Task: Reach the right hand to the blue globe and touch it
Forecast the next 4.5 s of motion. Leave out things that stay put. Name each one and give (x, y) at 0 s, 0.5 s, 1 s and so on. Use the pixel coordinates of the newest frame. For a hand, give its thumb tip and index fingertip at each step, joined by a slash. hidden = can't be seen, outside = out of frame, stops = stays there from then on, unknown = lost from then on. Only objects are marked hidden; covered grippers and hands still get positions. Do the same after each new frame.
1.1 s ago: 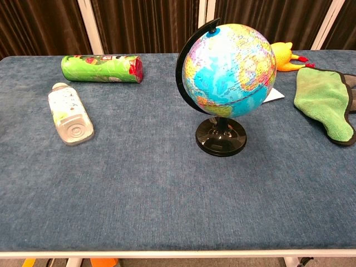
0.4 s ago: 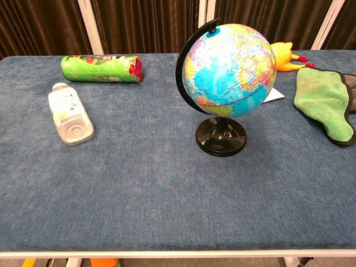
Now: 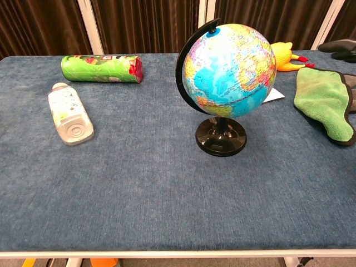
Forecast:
right robot hand: (355, 81)/(318, 48) (346, 71)/(281, 43) (321, 72)/(265, 45) (311, 54)/(262, 34) (342, 62)/(283, 38) (338, 74)/(277, 50) (313, 65)/(262, 43) (296, 51)/(254, 35) (347, 64)/(285, 42) (330, 71)/(268, 46)

